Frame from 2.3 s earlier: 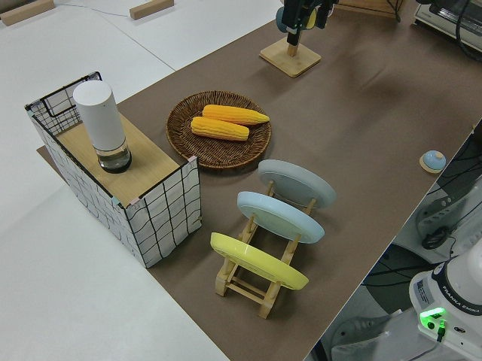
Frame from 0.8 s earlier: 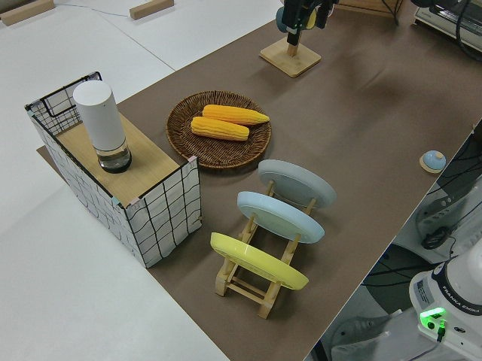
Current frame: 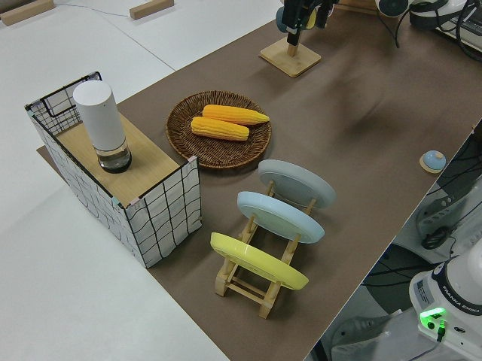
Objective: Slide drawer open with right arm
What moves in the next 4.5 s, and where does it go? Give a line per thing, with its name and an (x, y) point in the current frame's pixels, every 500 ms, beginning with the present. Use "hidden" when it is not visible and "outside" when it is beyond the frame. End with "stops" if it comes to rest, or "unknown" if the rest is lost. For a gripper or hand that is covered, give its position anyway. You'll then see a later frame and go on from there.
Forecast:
wooden drawer: hidden hidden (381, 1) (385, 2) (389, 2) stops

